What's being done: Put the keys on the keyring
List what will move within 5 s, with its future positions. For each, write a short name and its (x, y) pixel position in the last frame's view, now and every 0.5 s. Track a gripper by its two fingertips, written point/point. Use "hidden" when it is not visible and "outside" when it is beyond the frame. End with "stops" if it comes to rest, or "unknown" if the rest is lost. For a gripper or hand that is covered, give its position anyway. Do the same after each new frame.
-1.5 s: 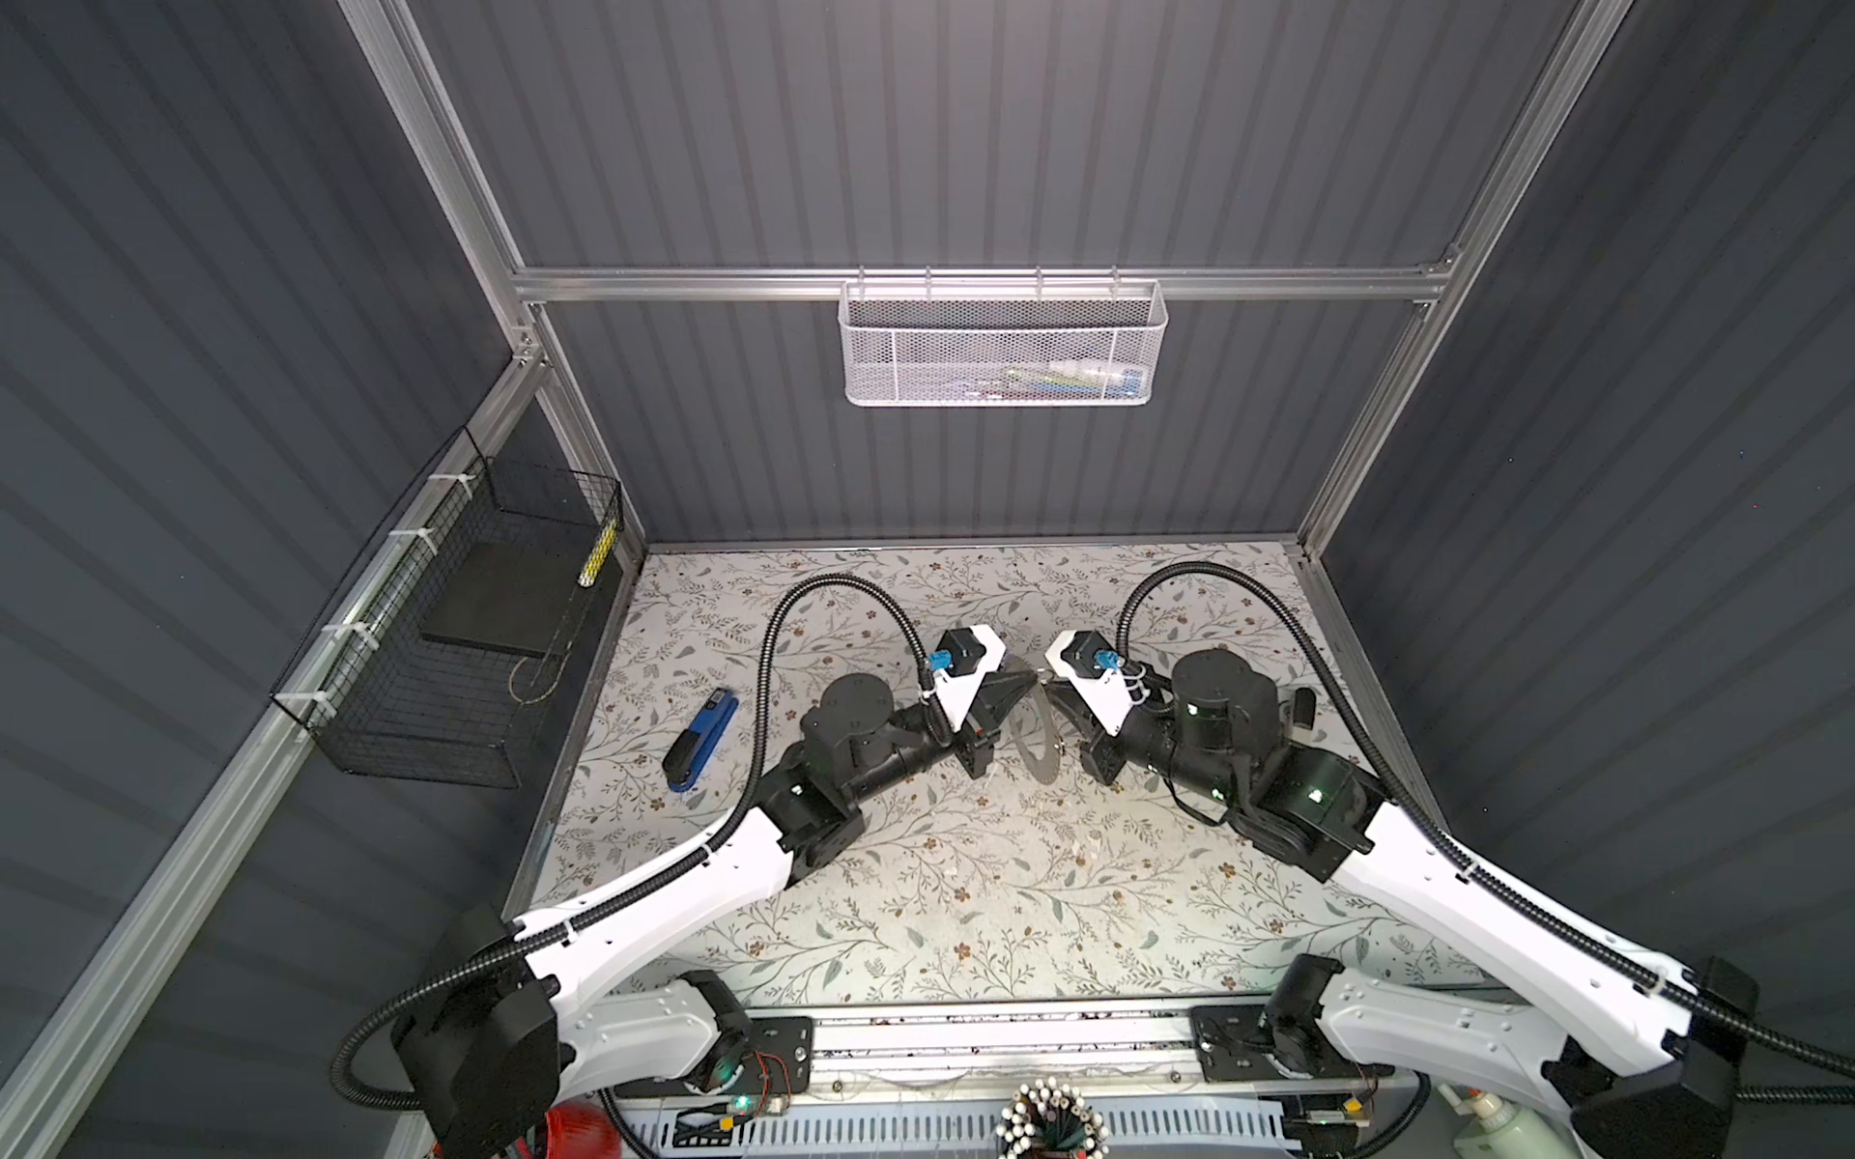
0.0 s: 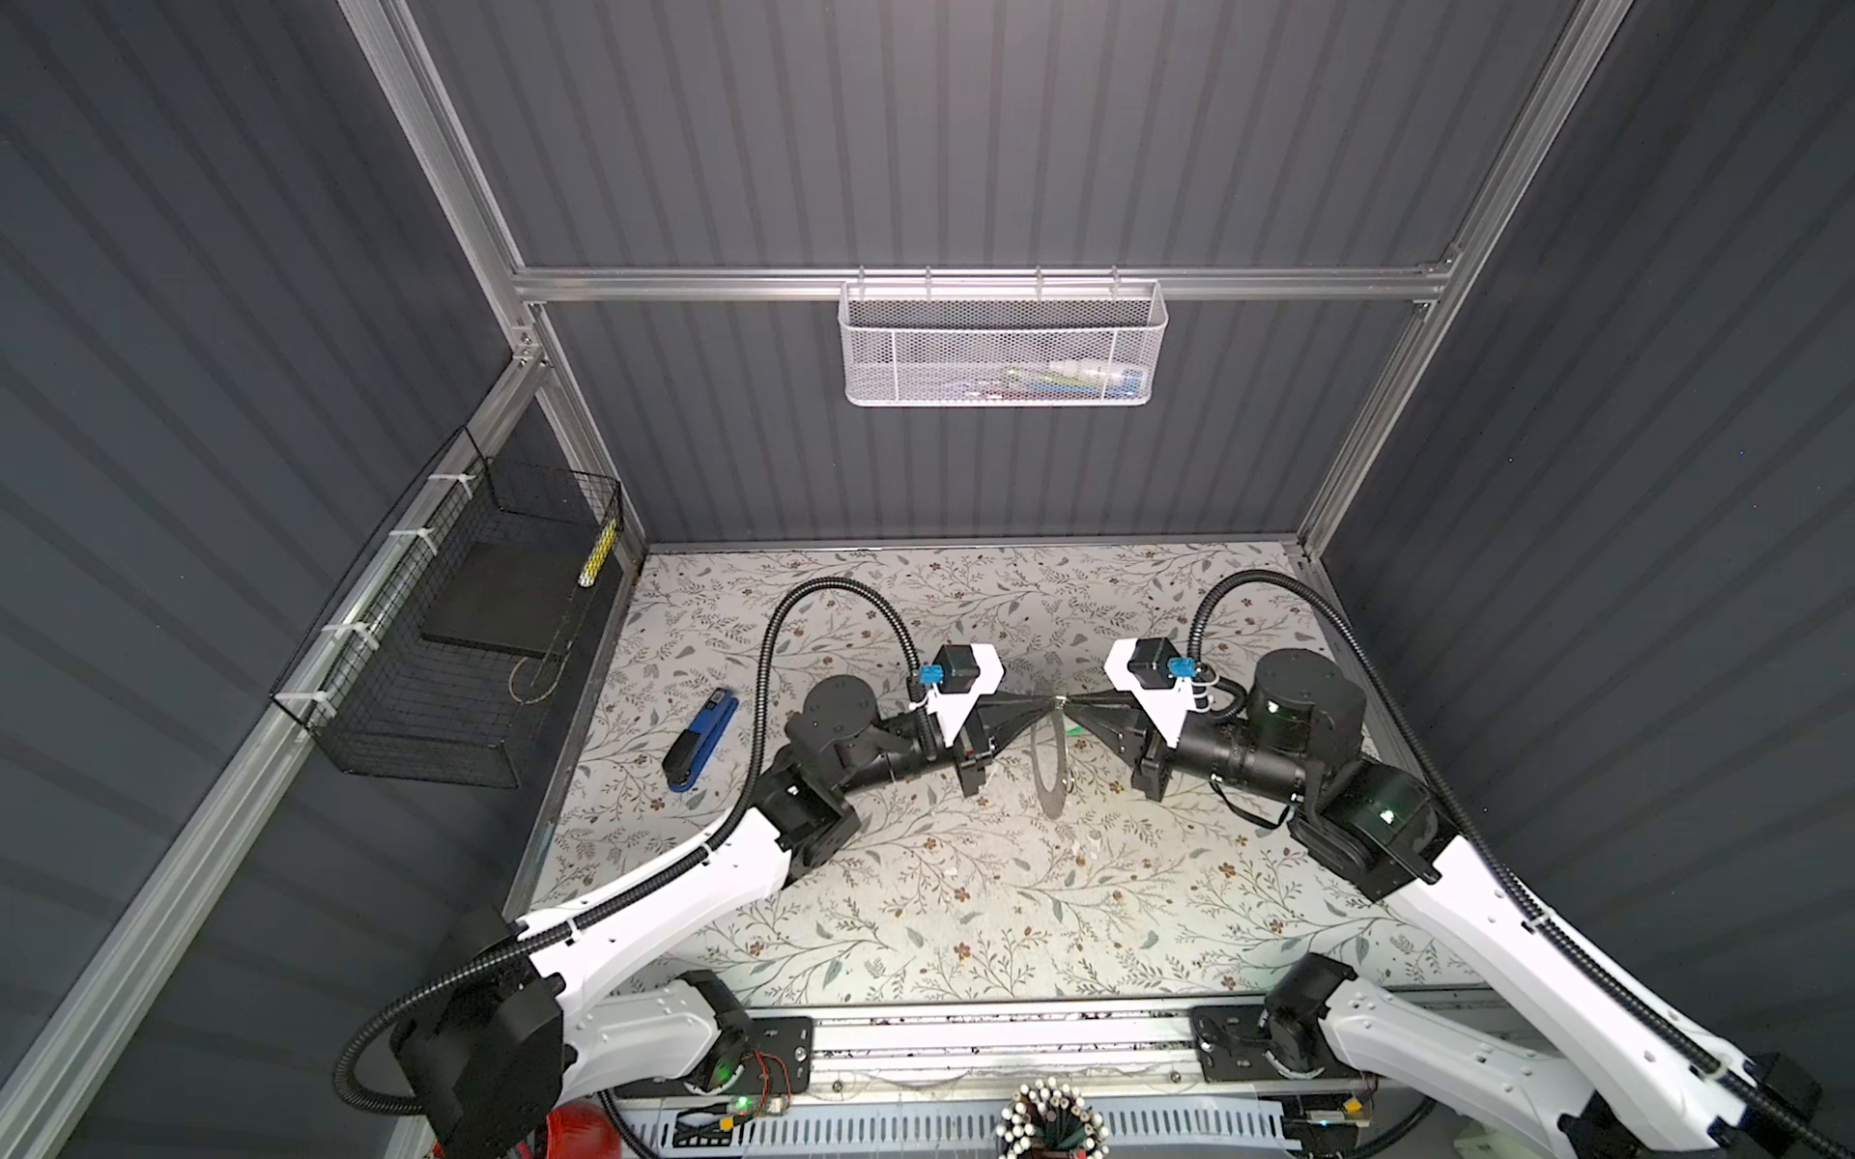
key with green tag: hidden hidden hidden (1071, 751) (1065, 752) (1062, 753) (1072, 739) (1079, 724) (1080, 714) stops
robot's left gripper: (1051, 703)/(1052, 703) (1051, 691)/(1059, 712) (1042, 697)/(1047, 720) (1046, 719)/(1048, 739) (1050, 724)/(1051, 743) (1053, 734)/(1053, 737) (1056, 728)/(1056, 729) (1064, 720)/(1064, 720) (1064, 713)/(1064, 714) (1061, 694)/(1061, 694) (1057, 685)/(1057, 685)
robot's right gripper: (1066, 707)/(1068, 701) (1069, 714)/(1069, 714) (1074, 730)/(1074, 729) (1069, 735)/(1069, 735) (1066, 741)/(1066, 741) (1062, 745)/(1062, 744) (1089, 743)/(1105, 713) (1070, 737)/(1088, 704) (1062, 725)/(1067, 714) stops

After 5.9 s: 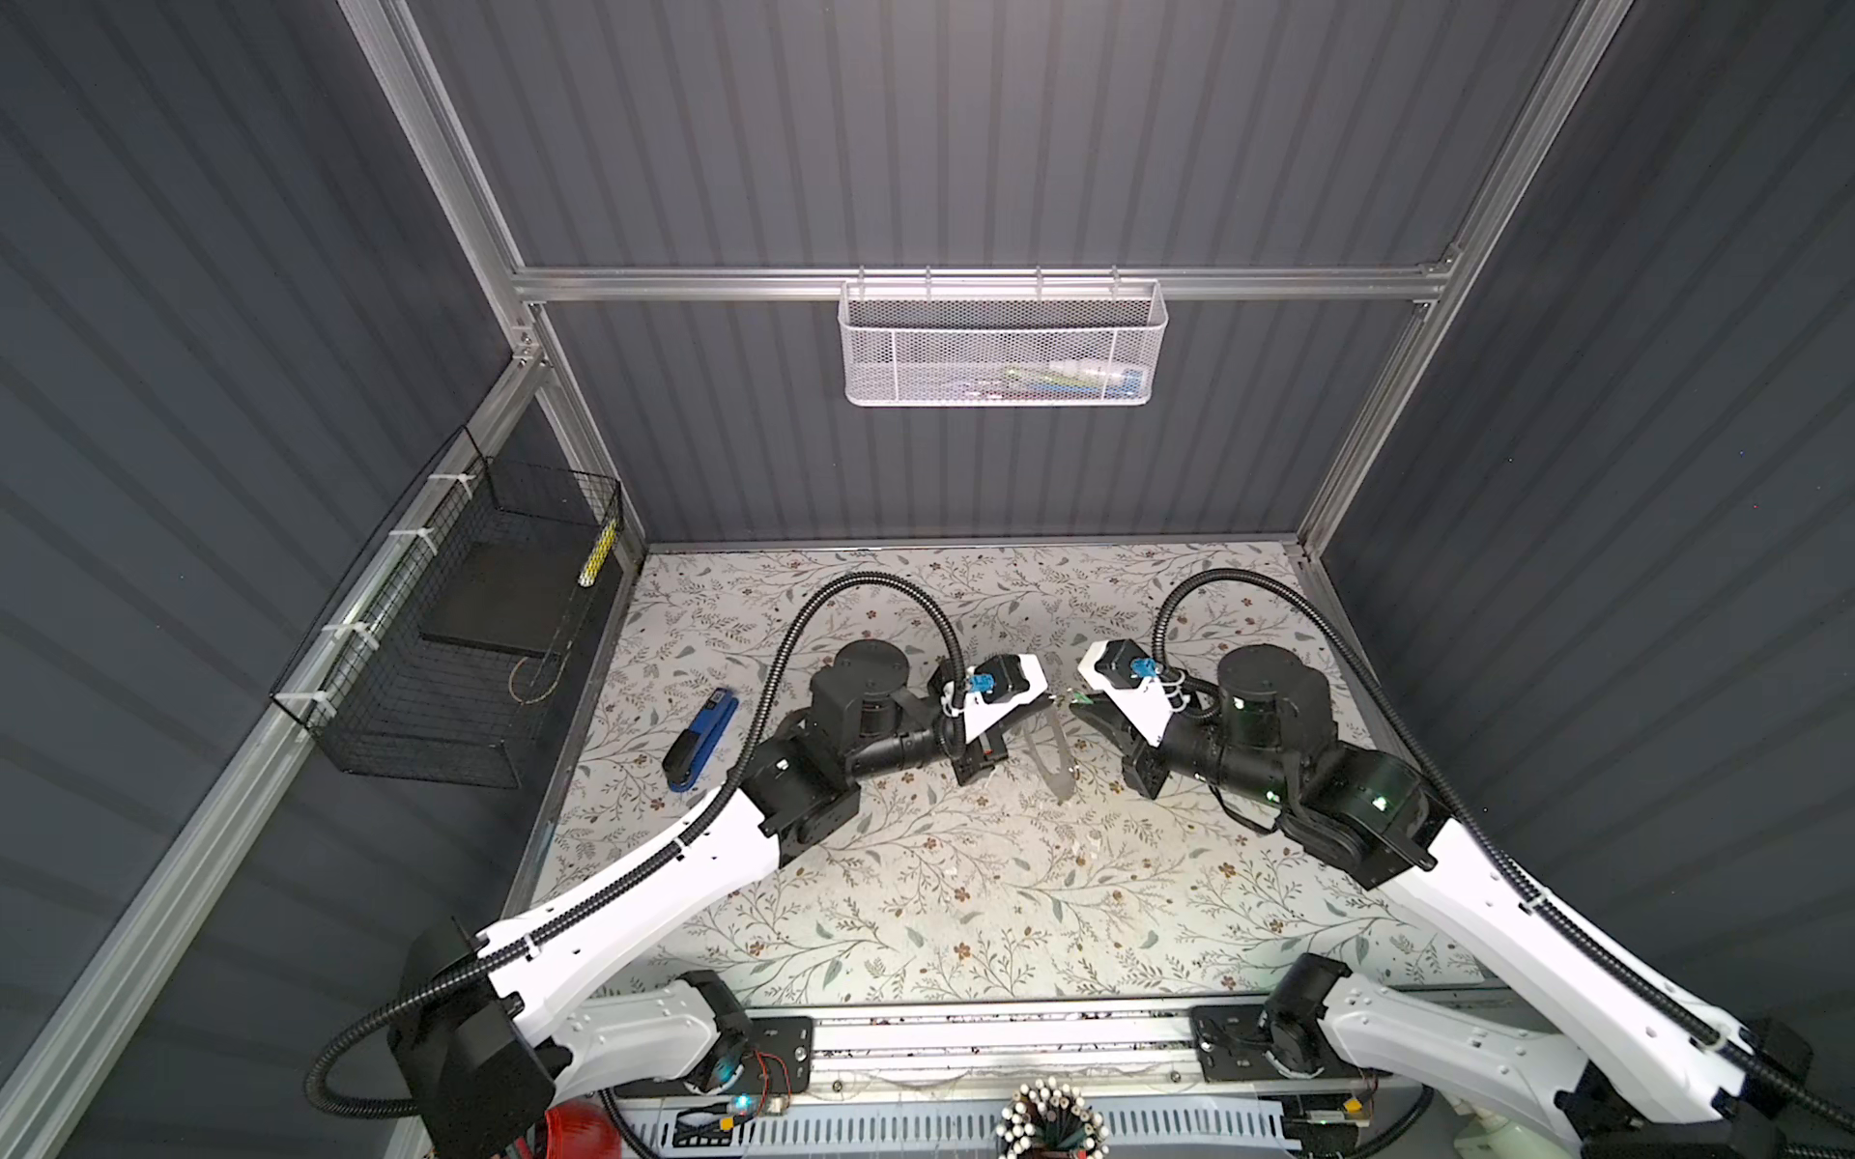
large flat metal keyring: (1049, 750) (1056, 747) (1052, 743) (990, 750) (930, 769) (960, 782) (993, 787) stops
key with green tag: (1084, 698) (1077, 706) (1054, 712) (992, 717) (942, 719) hidden (1081, 788) stops
robot's left gripper: (1047, 698)/(1048, 698) (1048, 708)/(1048, 708) (1024, 685)/(1031, 700) (874, 645)/(919, 679) (820, 659)/(873, 675) (839, 670)/(889, 687) (876, 650)/(921, 671) (896, 637)/(939, 661) (889, 680)/(932, 697) (889, 717)/(931, 724) (875, 711)/(918, 715)
robot's right gripper: (1074, 705)/(1075, 704) (1072, 708)/(1073, 706) (1067, 711)/(1068, 709) (997, 731)/(998, 729) (961, 753)/(961, 751) (1037, 783)/(1038, 782) (1075, 790)/(1077, 784) (1099, 778)/(1112, 749) (1057, 697)/(1089, 672) (980, 713)/(996, 694) (961, 724)/(971, 711)

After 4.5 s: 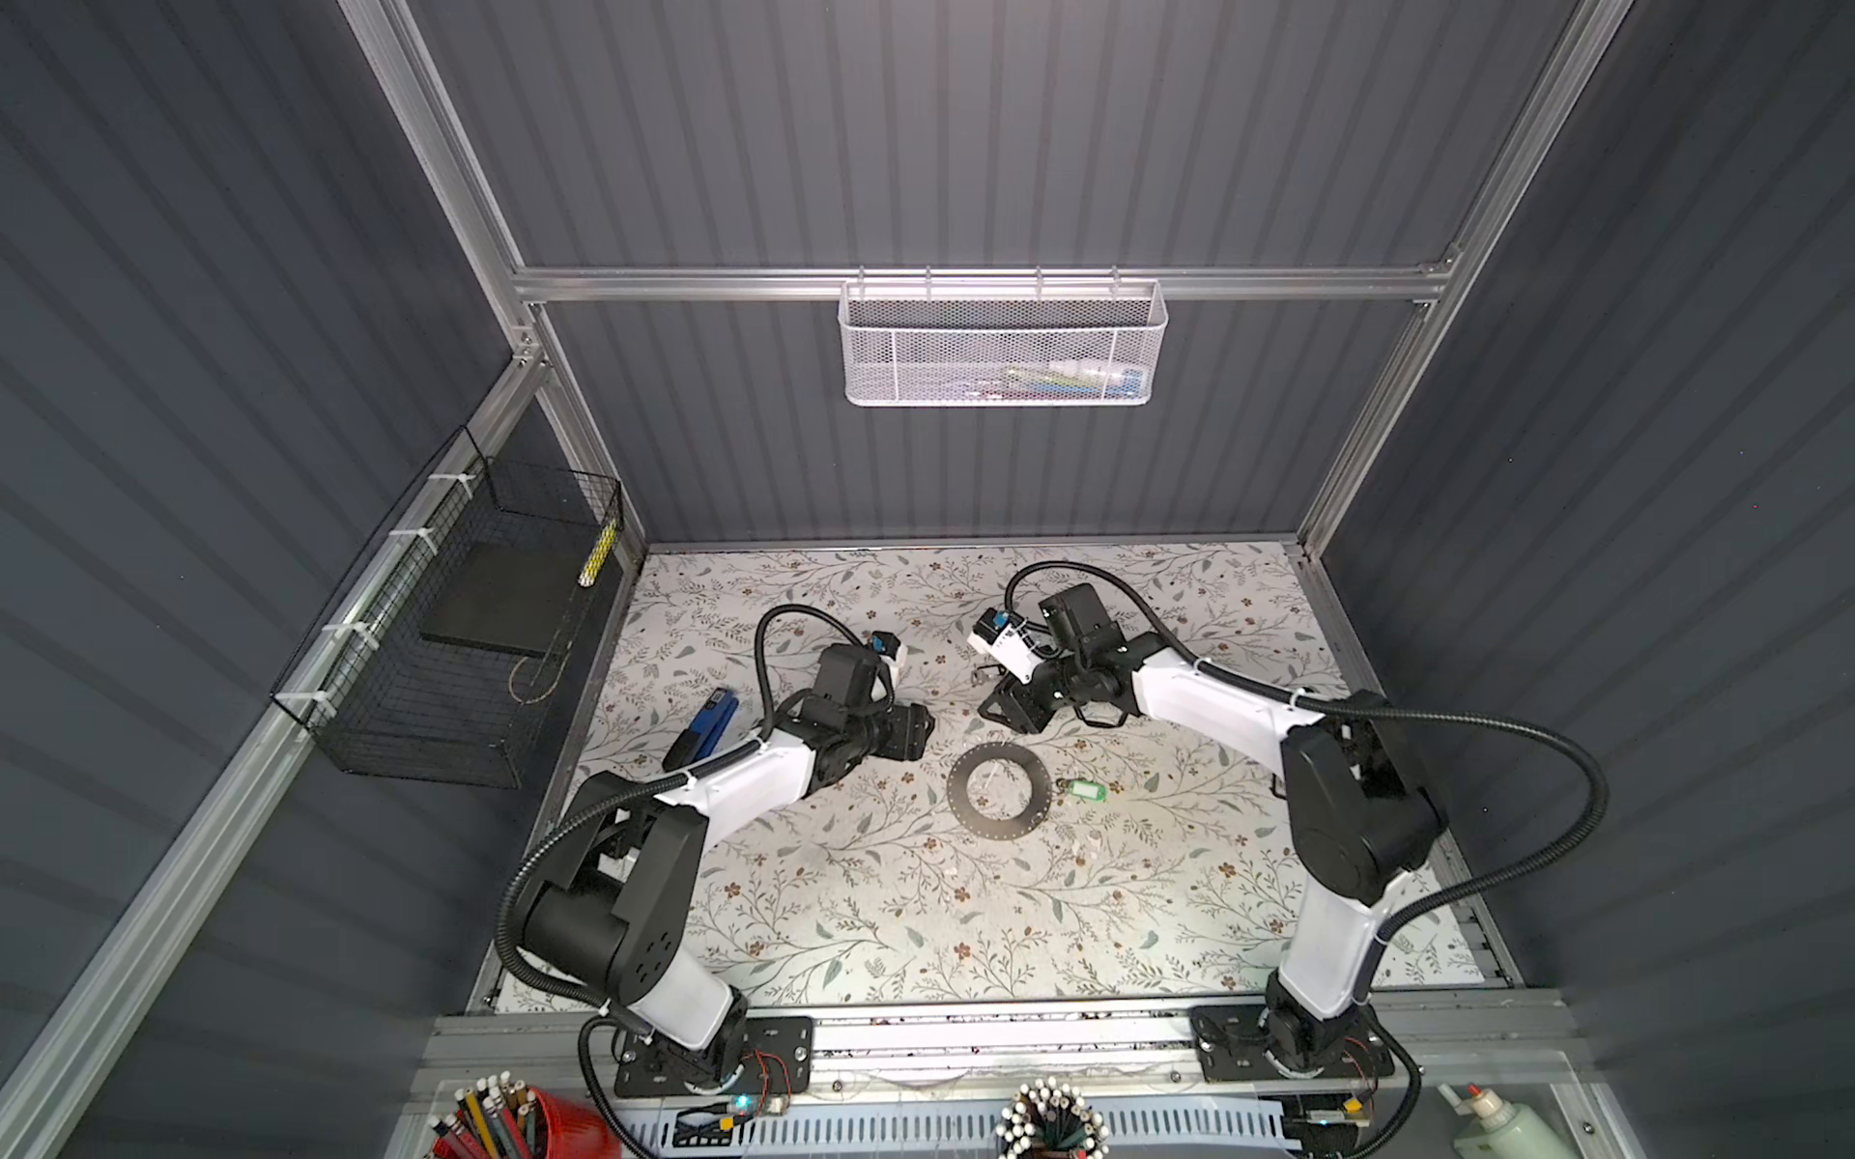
key with green tag: (1081, 788) (1081, 788) (1081, 788) (1081, 788) (1081, 788) (1042, 766) (977, 730) (975, 742) (973, 753) (971, 763) (973, 769)
robot's left gripper: (888, 717)/(931, 724) (875, 711)/(918, 715) (877, 714)/(919, 717) (877, 719)/(919, 723) (877, 719)/(919, 724) (882, 697)/(916, 714) (910, 681)/(934, 720) (952, 726)/(959, 756) (958, 723)/(965, 747) (968, 737)/(972, 750) (975, 751)/(975, 752)
robot's right gripper: (980, 713)/(996, 694) (961, 724)/(971, 711) (965, 741)/(973, 730) (970, 747)/(976, 739) (972, 746)/(973, 744) (976, 744)/(977, 743) (987, 737)/(987, 737) (986, 729)/(986, 729) (982, 746)/(982, 745) stops

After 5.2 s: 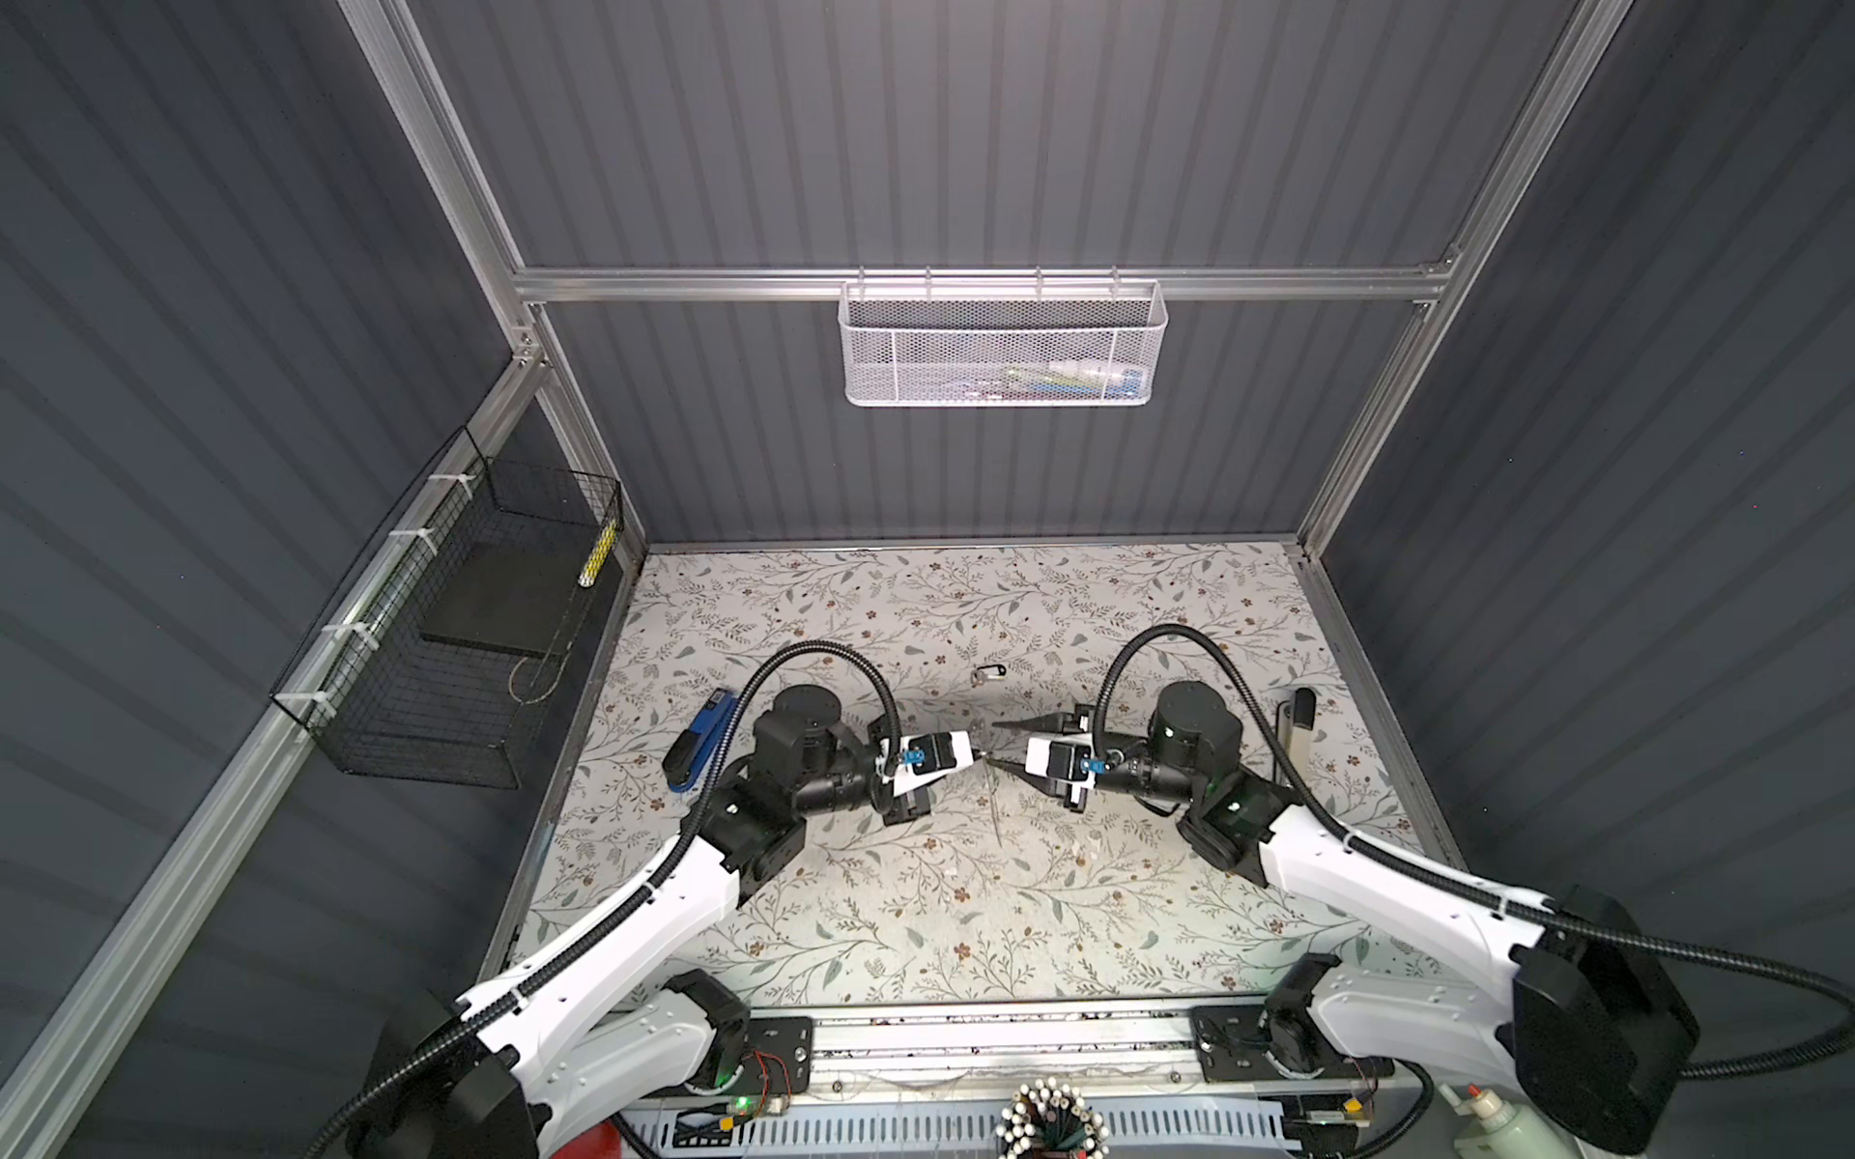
robot's left gripper: (978, 754)/(978, 755) (984, 751)/(984, 751) (1000, 742)/(1001, 742) (996, 739)/(996, 740) (998, 740)/(998, 741) (982, 717)/(991, 751) (965, 720)/(975, 744) (979, 732)/(984, 748) stops
robot's right gripper: (988, 761)/(993, 727) (1027, 765)/(1034, 730) (1011, 751)/(1016, 728) (1010, 739)/(1011, 735) (1006, 741)/(1006, 740) (1006, 730)/(1006, 729) (992, 722)/(992, 721) (989, 727)/(989, 726) (988, 735)/(988, 735) (988, 738)/(988, 737) (990, 746)/(991, 721)

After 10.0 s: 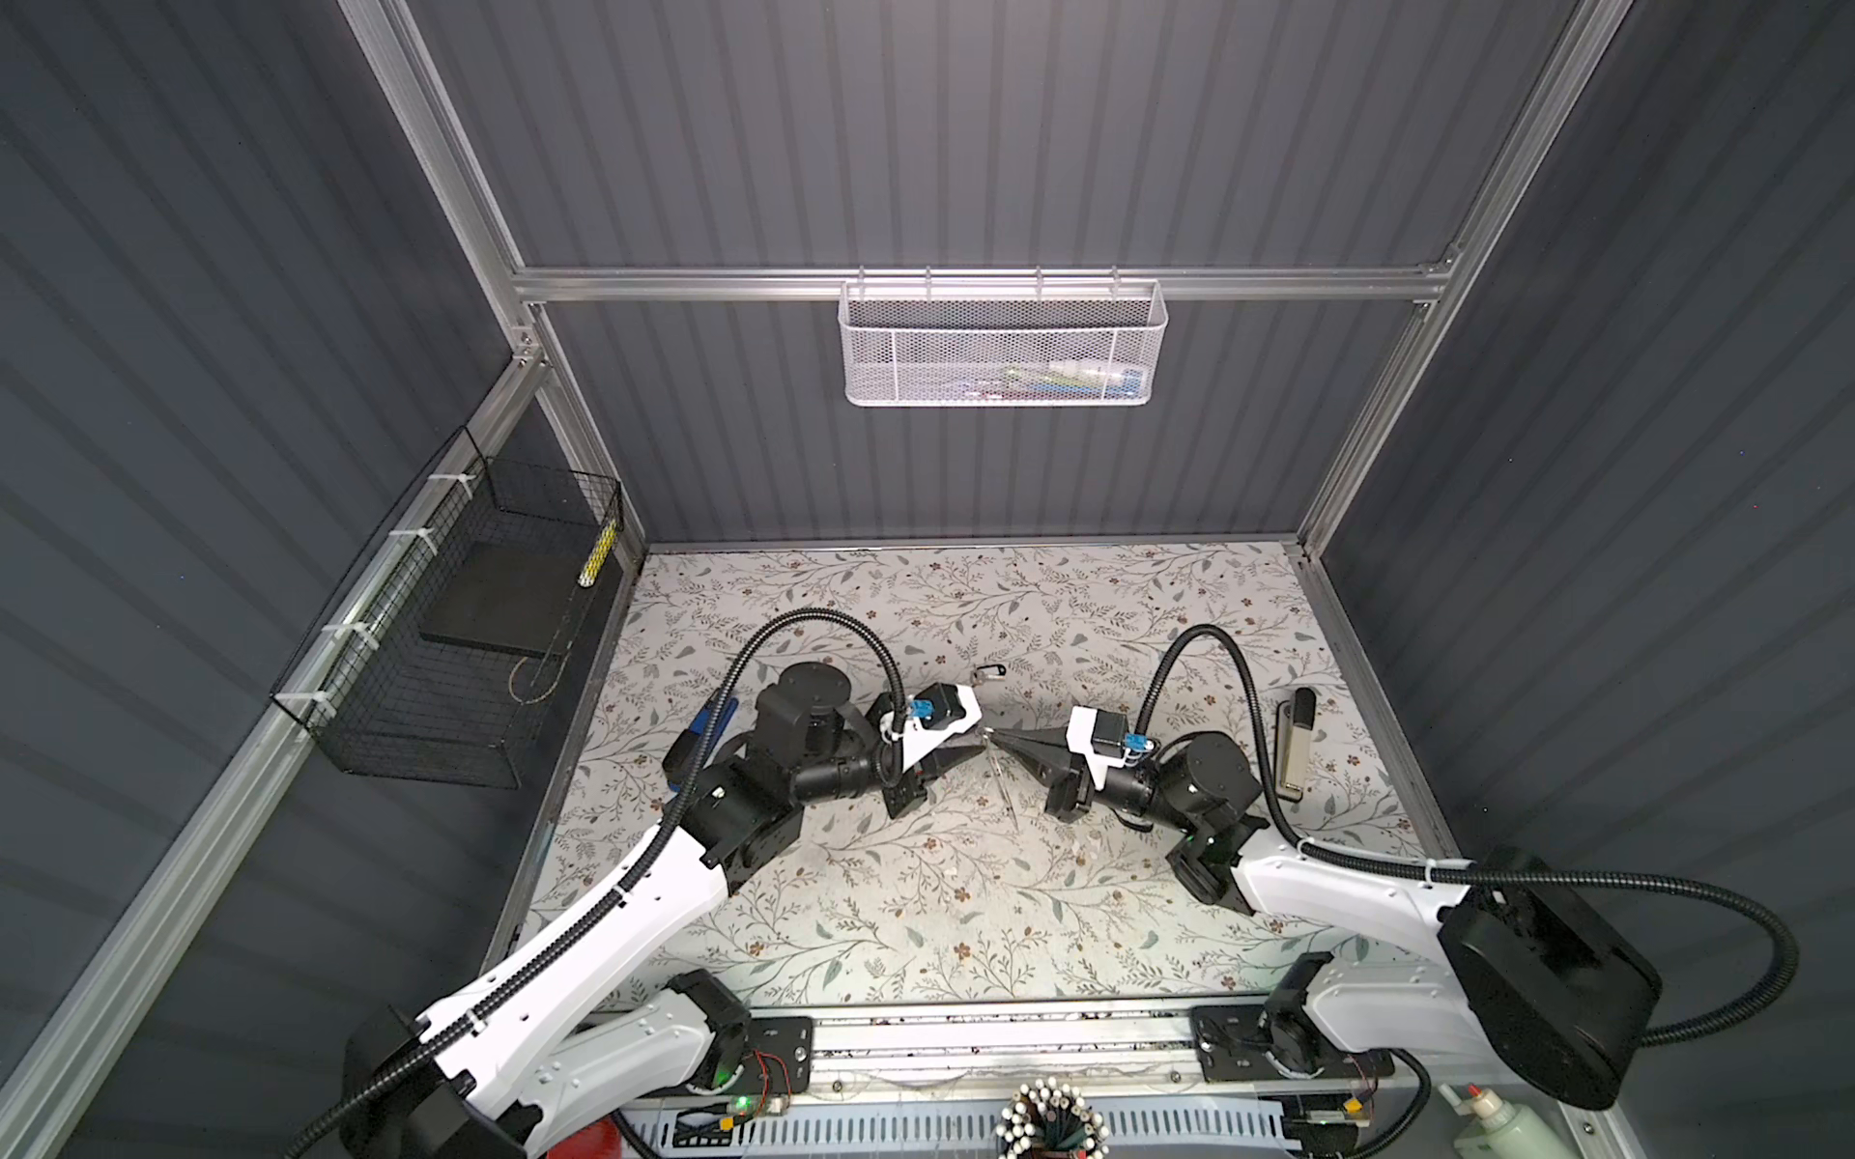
robot's right gripper: (992, 736)/(992, 736) (992, 740)/(992, 740) (993, 745)/(996, 733) (1022, 741)/(1030, 720) (1011, 754)/(1017, 738) (1008, 749)/(1011, 739) (1009, 744)/(1009, 744) (1004, 748)/(1004, 748) (998, 754)/(998, 753) (998, 756)/(998, 756) (1009, 758)/(1020, 718)

